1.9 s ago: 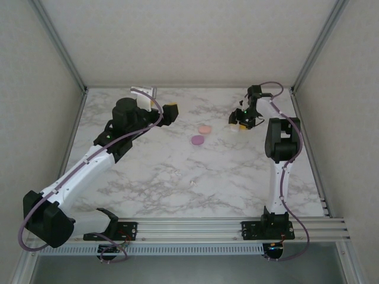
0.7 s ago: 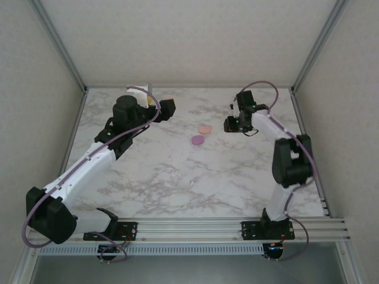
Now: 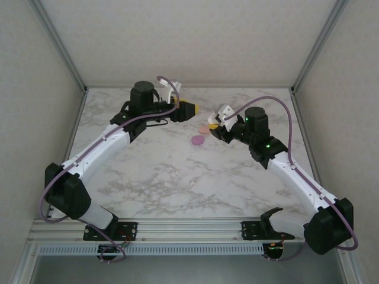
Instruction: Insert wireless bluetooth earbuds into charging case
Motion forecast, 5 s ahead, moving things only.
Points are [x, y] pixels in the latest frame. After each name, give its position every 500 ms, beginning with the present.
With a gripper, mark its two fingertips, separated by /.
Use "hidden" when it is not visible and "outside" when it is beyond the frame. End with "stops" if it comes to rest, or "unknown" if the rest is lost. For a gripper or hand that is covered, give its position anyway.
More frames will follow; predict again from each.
white charging case: [213, 120] [213, 121] [212, 121] [210, 119] [210, 115] [210, 114] [210, 113] [210, 113] [210, 113] [208, 112] [205, 114]
robot's left gripper: [190, 103]/[199, 108] [206, 114]/[212, 120] [210, 118]/[214, 121] [211, 119]/[213, 121] [208, 113]/[210, 115] [209, 112]/[210, 114] [209, 112]/[210, 114] [209, 112]/[211, 114] [208, 112]/[210, 114] [208, 114]/[211, 117] [209, 116]/[211, 118]
robot's right gripper: [209, 125]/[215, 117] [207, 125]/[212, 116] [206, 126]/[212, 117] [206, 128]/[214, 116] [208, 124]/[217, 112] [208, 122]/[216, 111] [208, 121]/[216, 110] [206, 120]/[214, 109] stops

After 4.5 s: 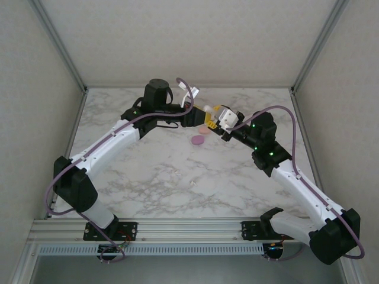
white charging case: [208, 112] [205, 114] [201, 115] [198, 116] [198, 112] [197, 111] [194, 112] [175, 111] [161, 111] [156, 111] [153, 110]
robot's left gripper: [208, 114]/[211, 117] [209, 116]/[211, 118] [205, 115]/[206, 118] [199, 117]/[201, 121] [200, 112]/[201, 116] [199, 112]/[201, 116] [197, 115]/[198, 119] [176, 113]/[179, 117] [161, 113]/[164, 117] [156, 113]/[160, 117] [153, 113]/[157, 116]
robot's right gripper: [207, 119]/[212, 110] [206, 120]/[212, 110] [211, 117]/[222, 105] [205, 114]/[212, 108] [203, 115]/[209, 111] [203, 106]/[210, 104] [206, 100]/[216, 97] [225, 120]/[234, 122] [197, 163]/[206, 161] [189, 178]/[198, 173] [187, 184]/[195, 178]

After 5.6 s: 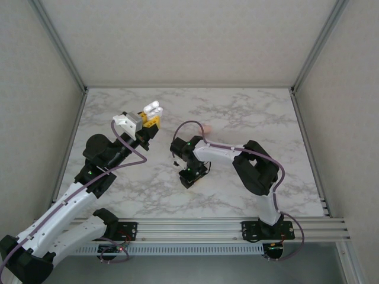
white charging case: [153, 110] [154, 111] [157, 111] [158, 110] [162, 110] [176, 112] [187, 113] [192, 114] stops
robot's left gripper: [153, 113]/[157, 116] [155, 113]/[158, 116] [158, 113]/[162, 116] [159, 113]/[162, 116] [160, 112]/[164, 115] [174, 115]/[177, 118] [191, 117]/[194, 120] [194, 117]/[196, 120] stops
robot's right gripper: [188, 187]/[194, 182] [191, 184]/[195, 181] [201, 177]/[208, 175] [202, 177]/[209, 174] [203, 174]/[207, 173] [209, 132]/[214, 131] [207, 111]/[212, 109] [199, 110]/[204, 108] [196, 108]/[201, 106] [193, 109]/[199, 107] [191, 112]/[199, 108]

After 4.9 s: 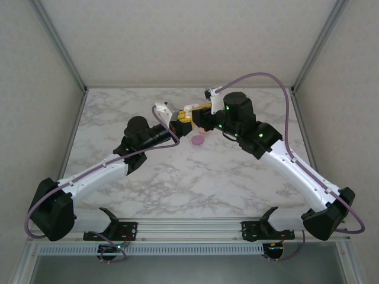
white charging case: [191, 112] [189, 111] [184, 109] [167, 107] [159, 107] [158, 107] [158, 107] [159, 107] [164, 108] [169, 108] [176, 110]
white earbud: hidden hidden [188, 109] [171, 107] [163, 107] [162, 106] [163, 106] [164, 107] [169, 108] [174, 108] [180, 110]
robot's left gripper: [194, 115]/[196, 118] [192, 114]/[195, 118] [185, 112]/[188, 115] [166, 109]/[170, 112] [159, 110]/[163, 113] [158, 109]/[161, 113] [158, 109]/[162, 113] [159, 109]/[163, 113] [160, 109]/[164, 113] [166, 110]/[170, 113] [178, 112]/[182, 115]
robot's right gripper: [191, 111]/[198, 108] [188, 109]/[201, 105] [213, 98]/[226, 99] [199, 131]/[208, 132] [177, 163]/[186, 160] [172, 171]/[180, 166] [171, 174]/[178, 169] [173, 175]/[179, 170] [175, 173]/[179, 170] [194, 148]/[199, 147] [211, 121]/[216, 123]

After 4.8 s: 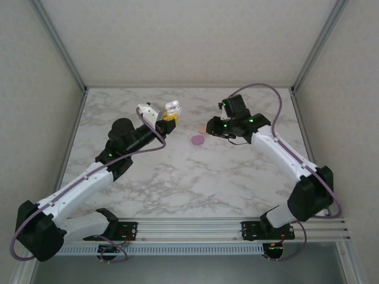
white charging case: [172, 109] [180, 111] [189, 114] [192, 115] [193, 115] [193, 115] [194, 115] [193, 115] [194, 115] [198, 117] [200, 119]
white earbud: [176, 109] [185, 111] [193, 114] hidden hidden hidden hidden hidden hidden [202, 118] [204, 120]
white earbud: hidden hidden [210, 111] [203, 112] [192, 114] hidden hidden hidden hidden [195, 118] [197, 120]
robot's left gripper: [174, 111]/[177, 114] [183, 113]/[186, 116] [193, 117]/[195, 120] [195, 116]/[197, 119] [196, 116]/[198, 119] [196, 115]/[198, 118] [196, 115]/[199, 118] [196, 115]/[199, 118] [195, 114]/[197, 118] [199, 120]/[201, 124] [200, 122]/[201, 126]
robot's right gripper: [208, 129]/[212, 130] [216, 114]/[220, 116] [215, 107]/[219, 109] [201, 104]/[205, 106] [192, 107]/[195, 109] [189, 108]/[193, 110] [190, 109]/[195, 111] [190, 110]/[196, 111] [194, 103]/[203, 104] [201, 98]/[212, 100] [194, 108]/[204, 109]

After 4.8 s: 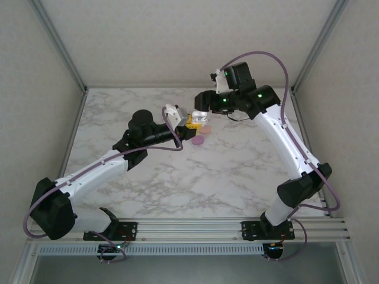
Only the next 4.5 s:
white charging case: [200, 118] [200, 121] [200, 123] [201, 129] [198, 147] [194, 155] stops
robot's left gripper: [200, 121]/[202, 125] [200, 122]/[201, 126] [199, 120]/[201, 124] [202, 130]/[204, 132] [201, 151]/[204, 152] [199, 155]/[202, 155] [192, 157]/[199, 157] [181, 150]/[196, 150] [157, 137]/[177, 137] [116, 135]/[138, 132]
robot's right gripper: [195, 105]/[206, 106] [196, 110]/[206, 110] [199, 112]/[209, 112] [225, 115]/[240, 118] [231, 116]/[245, 121] [231, 118]/[245, 123] [237, 123]/[253, 129] [247, 124]/[268, 133] [252, 137]/[274, 141] [243, 141]/[263, 141]

